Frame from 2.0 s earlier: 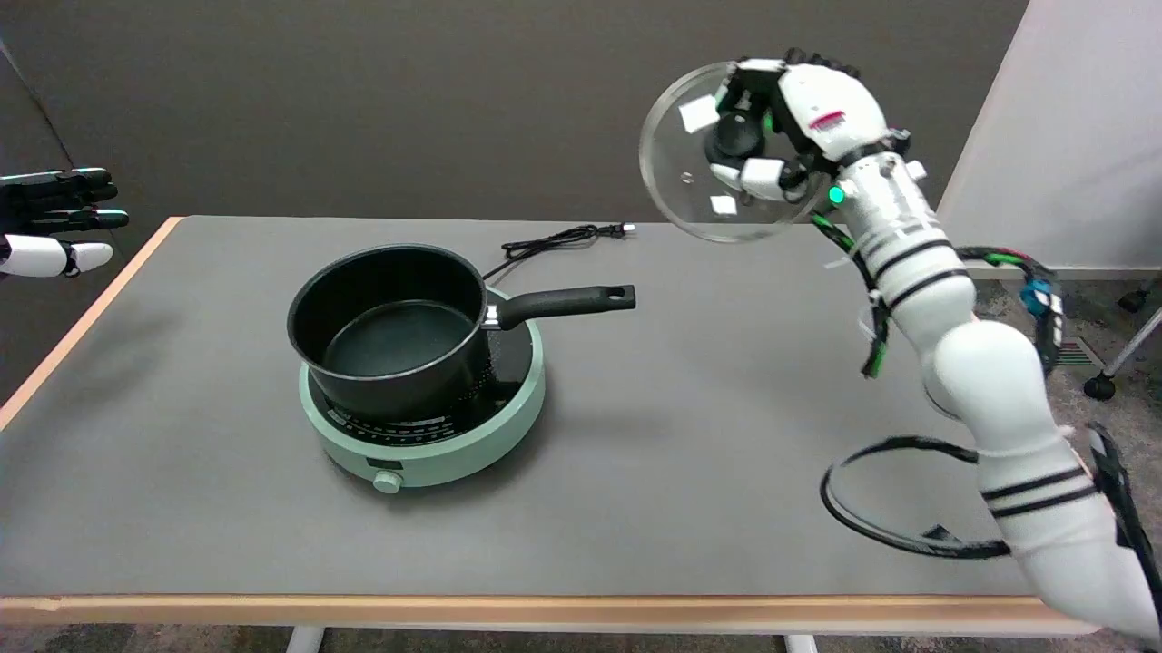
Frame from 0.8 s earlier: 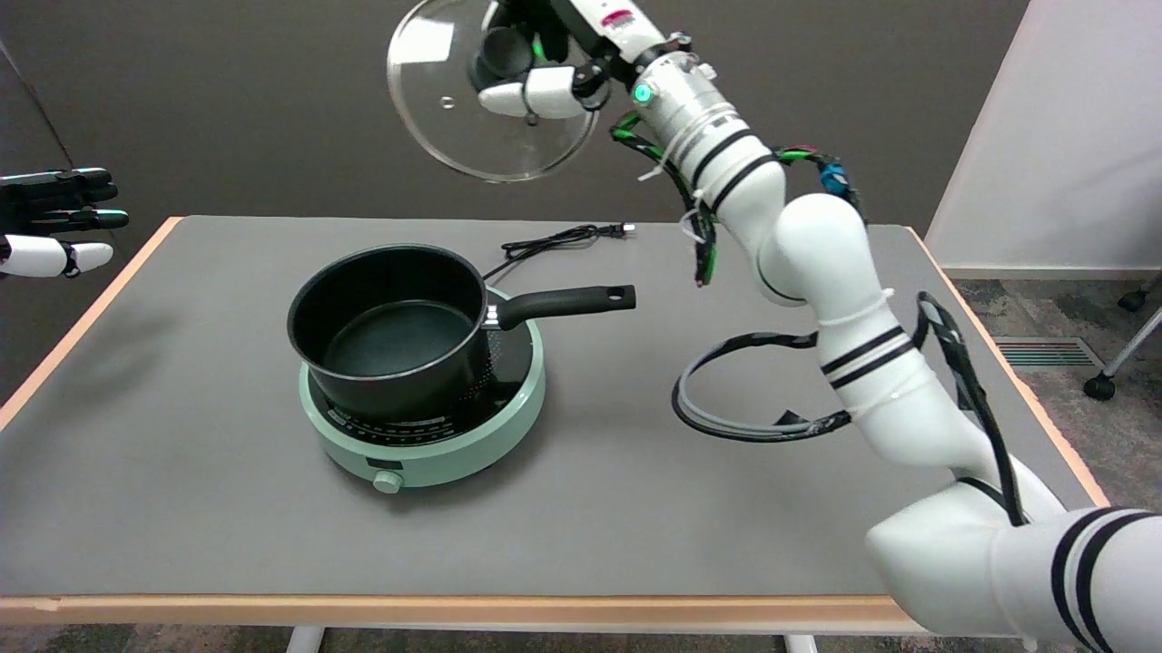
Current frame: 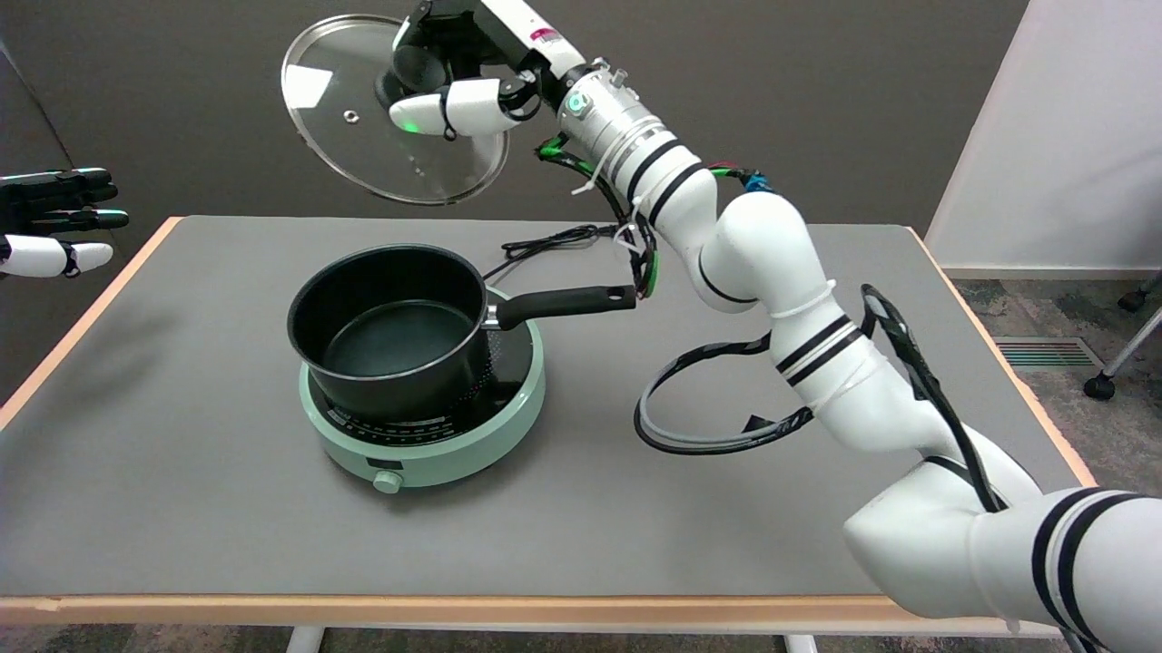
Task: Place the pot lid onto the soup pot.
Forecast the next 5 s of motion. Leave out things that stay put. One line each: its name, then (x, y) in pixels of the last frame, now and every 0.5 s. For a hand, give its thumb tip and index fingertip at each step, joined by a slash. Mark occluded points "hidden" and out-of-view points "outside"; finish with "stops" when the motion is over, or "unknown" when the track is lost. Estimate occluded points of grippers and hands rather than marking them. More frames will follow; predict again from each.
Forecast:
glass pot lid with black knob: (396, 109) (363, 129) (361, 172) (363, 209) (365, 241) (336, 288) (345, 305) (349, 300) (353, 299) (364, 304) (370, 306)
right robot hand: (392, 112)/(394, 63) (360, 131)/(363, 82) (356, 176)/(356, 127) (358, 216)/(354, 163) (363, 252)/(347, 200) (338, 301)/(316, 249) (350, 307)/(309, 259) (352, 298)/(307, 254) (354, 294)/(309, 254) (363, 295)/(319, 258) (367, 297)/(325, 261)

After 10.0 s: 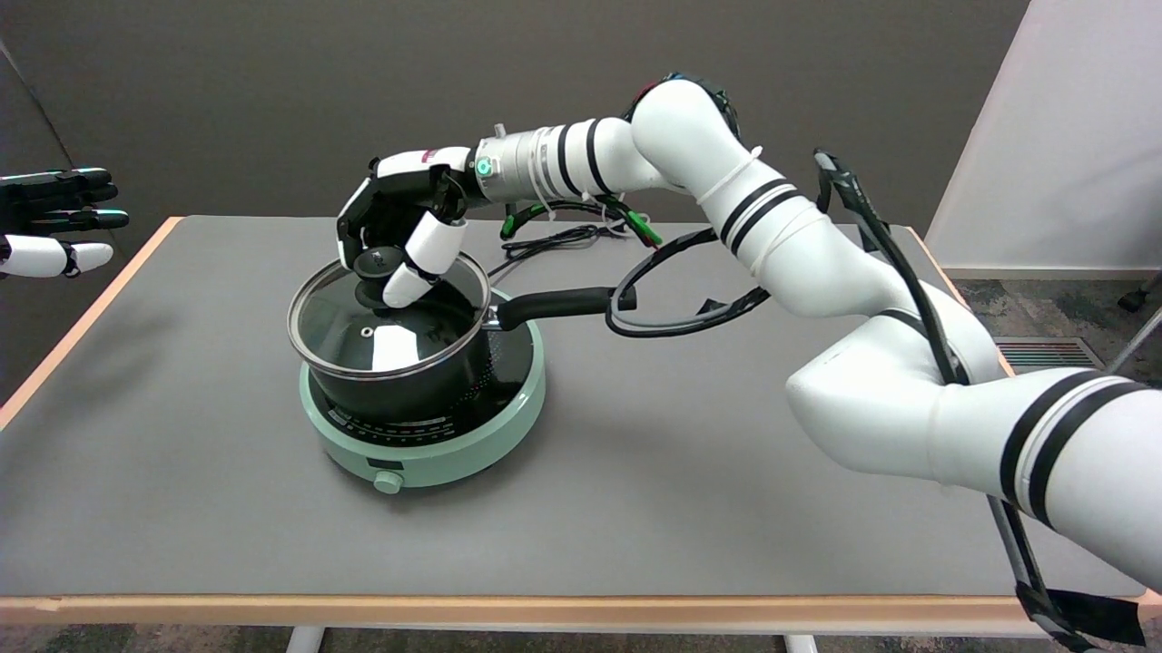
right robot hand: (387, 301)/(349, 267) (385, 299)/(348, 262) (386, 297)/(347, 261) (388, 295)/(348, 261) (383, 292)/(344, 260) (380, 289)/(341, 261) (372, 270)/(341, 255) (372, 256)/(341, 241) (391, 220)/(359, 195) (453, 161)/(427, 120) (581, 91)/(575, 51)

